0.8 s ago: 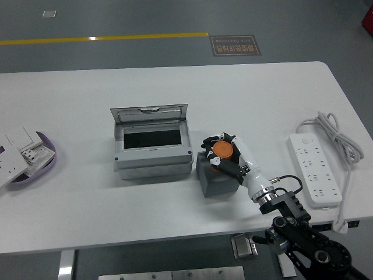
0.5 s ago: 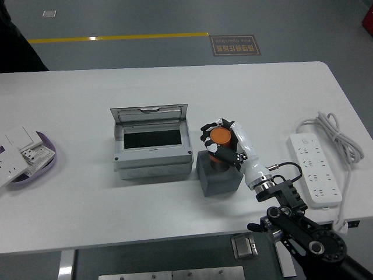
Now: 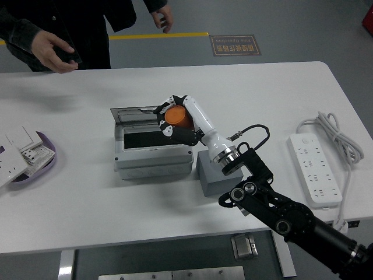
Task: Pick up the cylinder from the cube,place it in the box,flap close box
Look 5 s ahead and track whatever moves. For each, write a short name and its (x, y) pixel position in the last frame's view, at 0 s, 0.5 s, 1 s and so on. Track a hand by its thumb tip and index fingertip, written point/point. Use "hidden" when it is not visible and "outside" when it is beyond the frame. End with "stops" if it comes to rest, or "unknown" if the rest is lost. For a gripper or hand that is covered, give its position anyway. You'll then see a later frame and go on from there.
orange cylinder: (180, 119) (154, 132) (162, 133) (165, 134) (161, 138) hidden hidden hidden hidden hidden hidden
transparent box lid: (150, 114) (150, 114) (149, 109) (150, 108) (150, 108) (150, 109) (150, 109) (151, 109) (152, 123) (152, 130) (153, 135)
white and black robot hand: (161, 123)/(154, 113) (138, 142)/(131, 129) (147, 143)/(141, 130) (152, 143)/(142, 128) (148, 143)/(140, 121) (142, 125)/(135, 97) (145, 98)/(142, 68) (159, 106)/(155, 80) (156, 127)/(148, 103) (183, 107)/(181, 83) (226, 93)/(230, 72)
human hand on the left: (73, 51)/(77, 66) (119, 104)/(115, 123) (123, 104)/(115, 122) (127, 98)/(115, 121) (128, 96)/(115, 120) (129, 96)/(115, 120) (130, 95)/(115, 120) (130, 95)/(115, 120) (132, 102)/(115, 125) outside outside
human hand on the right: (159, 27)/(165, 32) (168, 101)/(188, 118) (174, 101)/(188, 117) (175, 101)/(188, 117) (174, 99)/(189, 118) (174, 98)/(189, 118) (173, 96)/(188, 118) (174, 96)/(190, 119) (174, 99)/(192, 119) (119, 79)/(131, 91) (76, 62)/(82, 69)

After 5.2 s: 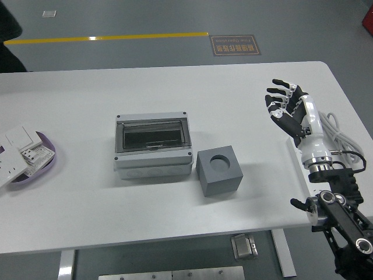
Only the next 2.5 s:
white and black robot hand: (268, 96)/(273, 81) (296, 94)/(301, 66) (321, 69)/(326, 57) (322, 75)/(327, 63) (318, 79)/(322, 68) (321, 76)/(325, 65)

